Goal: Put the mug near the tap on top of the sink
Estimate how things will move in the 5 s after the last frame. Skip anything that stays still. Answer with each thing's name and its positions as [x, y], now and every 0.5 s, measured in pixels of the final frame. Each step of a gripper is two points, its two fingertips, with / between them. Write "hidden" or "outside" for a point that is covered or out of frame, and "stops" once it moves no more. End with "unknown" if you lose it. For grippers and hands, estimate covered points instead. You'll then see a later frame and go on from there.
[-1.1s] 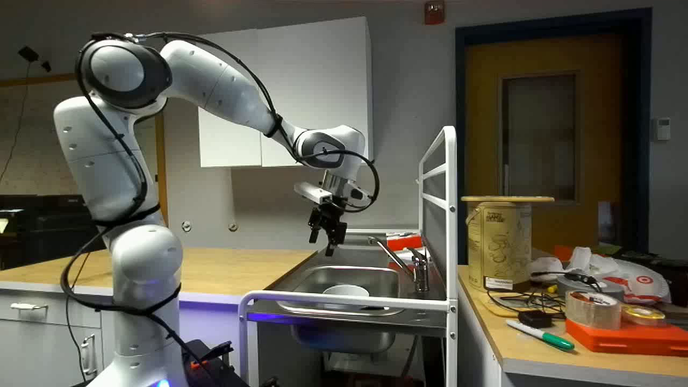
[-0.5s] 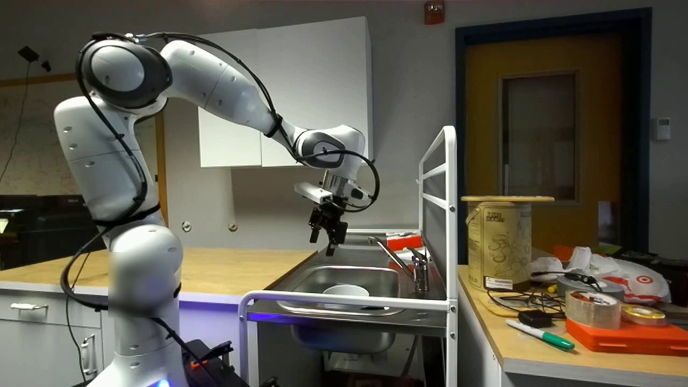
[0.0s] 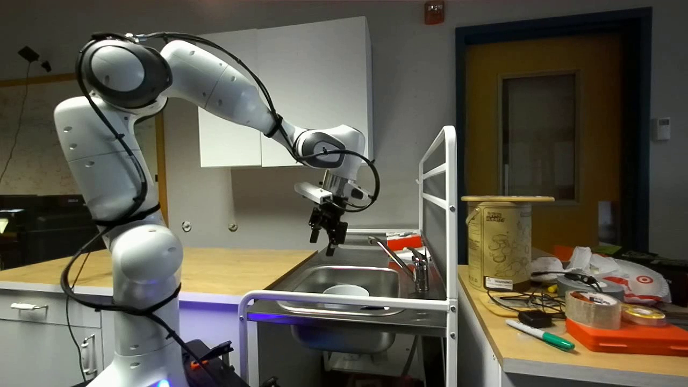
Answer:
brown mug: [373, 322] [373, 322] [373, 322] [373, 322] [373, 322] [373, 322] [373, 322] [373, 322] [373, 322] [374, 309] [376, 294]
gripper: [329, 256]/[313, 243] [335, 262]/[320, 248] [357, 272]/[345, 259] [373, 279]/[365, 266] [378, 294]/[372, 282] [377, 311]/[373, 300] [376, 319]/[375, 309] [377, 316]/[377, 312] [375, 313]/[375, 312] [374, 307]/[374, 306] [374, 284]/[374, 283]

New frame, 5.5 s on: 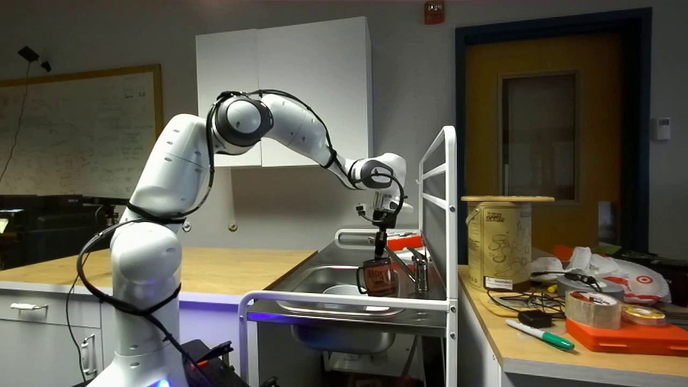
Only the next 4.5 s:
brown mug: [377, 277] [387, 277] [396, 277] [401, 276] [399, 275] [397, 275] [399, 278] [402, 281] stops
gripper: [376, 265]/[376, 265] [387, 247]/[387, 246] [397, 252]/[397, 250] [401, 262]/[401, 260] [401, 262]/[401, 261] [396, 259]/[396, 258] [400, 263]/[400, 262] [404, 269]/[404, 268] [404, 271]/[406, 266] [404, 270]/[406, 261]

